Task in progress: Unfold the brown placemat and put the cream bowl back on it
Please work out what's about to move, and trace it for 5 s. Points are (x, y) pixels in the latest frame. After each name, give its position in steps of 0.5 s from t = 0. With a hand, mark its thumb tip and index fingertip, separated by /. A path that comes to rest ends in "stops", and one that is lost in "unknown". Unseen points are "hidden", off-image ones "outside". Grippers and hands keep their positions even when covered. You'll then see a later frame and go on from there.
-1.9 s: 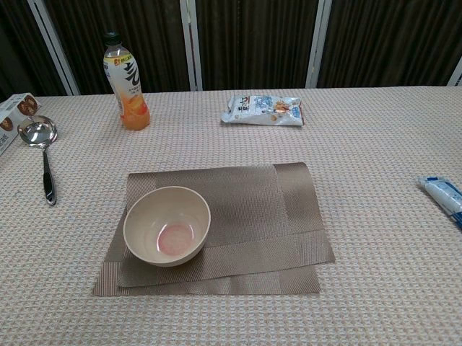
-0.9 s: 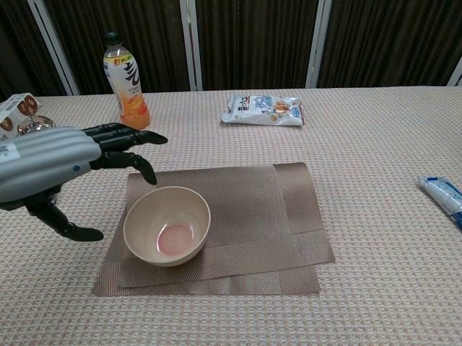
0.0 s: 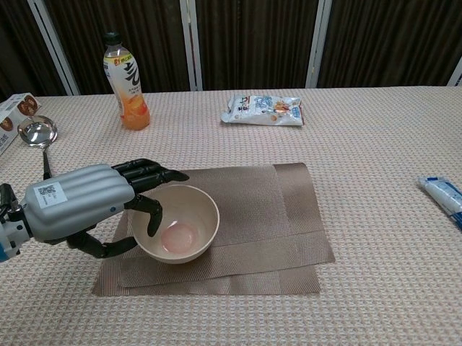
cream bowl: (175, 224) (176, 208) (86, 131) (42, 128) (48, 145) stops
left robot hand: (135, 241)/(151, 234) (133, 210)/(139, 209) (53, 140)/(59, 130) (15, 138)/(19, 124) (27, 173)/(42, 110) (67, 170)/(95, 104) (103, 262)/(142, 216) (104, 283)/(144, 240) (114, 287)/(152, 246) (124, 280)/(158, 250) (133, 276)/(161, 255)

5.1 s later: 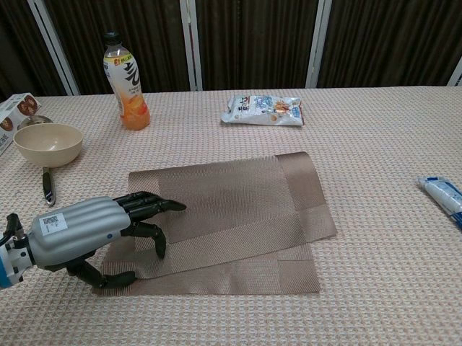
brown placemat: (219, 228) (219, 228) (220, 228) (220, 226) (215, 214) (213, 195) (214, 202) stops
left robot hand: (134, 275)/(161, 257) (139, 272)/(160, 260) (149, 265)/(159, 263) (159, 227)/(164, 225) (159, 127)/(164, 119) (144, 99)/(147, 88) (150, 110)/(158, 39) (116, 96)/(124, 6) outside outside outside
right robot hand: outside outside outside outside outside outside outside outside outside (422, 267)/(332, 174) (364, 293)/(271, 213)

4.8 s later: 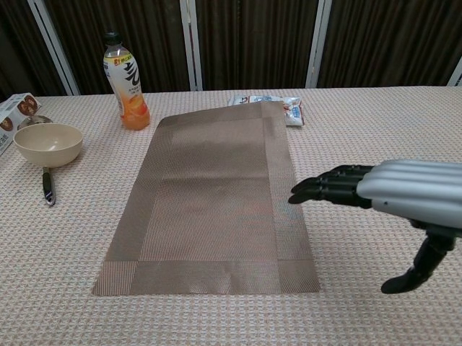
brown placemat: (214, 203) (214, 203) (214, 203) (214, 203) (214, 203) (214, 203) (213, 203) (212, 202) (213, 205) (243, 230) (306, 235)
right robot hand: (383, 288)/(290, 200) (334, 301)/(242, 231) (331, 297)/(244, 234) (324, 294)/(240, 230) (317, 290)/(236, 226) (309, 288)/(231, 225) (298, 283)/(232, 233) (294, 272)/(267, 254) (297, 265)/(291, 263) (360, 267)/(354, 267) (431, 240)/(428, 238)

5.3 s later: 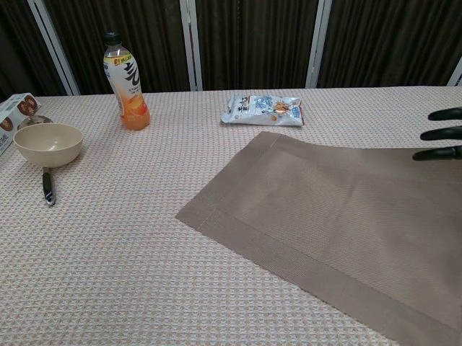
brown placemat: (350, 225) (336, 203) (325, 206) (325, 206) (325, 206) (325, 206) (325, 206) (325, 206) (326, 205) (327, 205) (323, 208)
left robot hand: outside outside outside (47, 174)/(95, 78) (130, 227)/(183, 163) (155, 241)/(205, 182) (172, 244)/(220, 188) (183, 244)/(230, 191) (195, 236)/(237, 190) (210, 225)/(238, 198) (213, 219)/(227, 211)
right robot hand: (461, 209)/(461, 205) (406, 124)/(398, 120) (460, 102)/(403, 30) outside outside outside outside outside outside outside outside

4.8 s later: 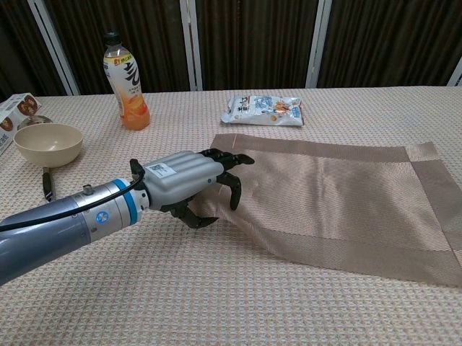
cream bowl: (48, 145) (48, 145) (48, 145) (48, 145) (48, 145) (48, 145) (48, 145) (48, 145) (49, 145) (51, 143) (72, 137)
brown placemat: (326, 205) (318, 211) (288, 235) (258, 256) (236, 268) (232, 269) stops
left robot hand: (217, 218)/(233, 208) (209, 221)/(218, 215) (158, 255)/(173, 247) (112, 288)/(131, 278) (82, 312)/(103, 300) (66, 323)/(141, 243) (17, 216)/(87, 108) (5, 170)/(50, 90) (20, 161)/(44, 118) (36, 162)/(46, 148) (53, 162)/(52, 155)

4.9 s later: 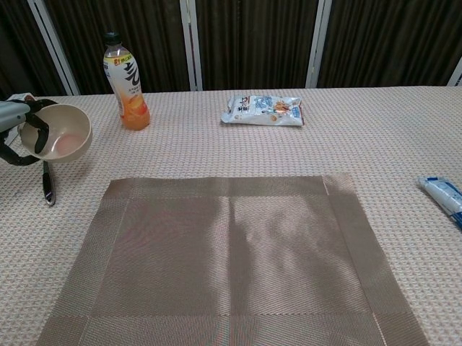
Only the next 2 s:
cream bowl: (56, 133) (134, 149) (212, 180) (224, 219) (225, 236)
left robot hand: (39, 158)/(38, 151) (110, 179)/(111, 171) (180, 211)/(183, 203) (189, 245)/(192, 237) (191, 257)/(193, 250)

